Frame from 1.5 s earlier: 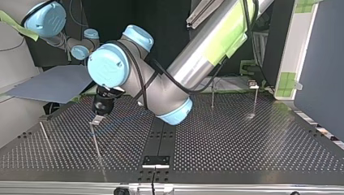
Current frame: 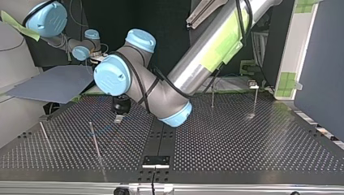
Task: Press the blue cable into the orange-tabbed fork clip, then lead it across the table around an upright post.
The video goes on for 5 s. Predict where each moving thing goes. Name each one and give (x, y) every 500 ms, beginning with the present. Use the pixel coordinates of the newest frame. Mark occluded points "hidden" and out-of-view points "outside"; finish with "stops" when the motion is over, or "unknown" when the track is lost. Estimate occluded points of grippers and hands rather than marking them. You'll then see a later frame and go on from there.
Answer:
robot's left gripper: (118, 116) (118, 116) (125, 111) (126, 111) (129, 111) (131, 107) (139, 101) (142, 91) (147, 83) (153, 75) (160, 65)

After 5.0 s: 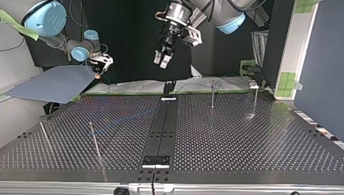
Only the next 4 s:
robot's left gripper: (160, 65) (167, 56) (175, 47) (186, 38) (189, 34) stops

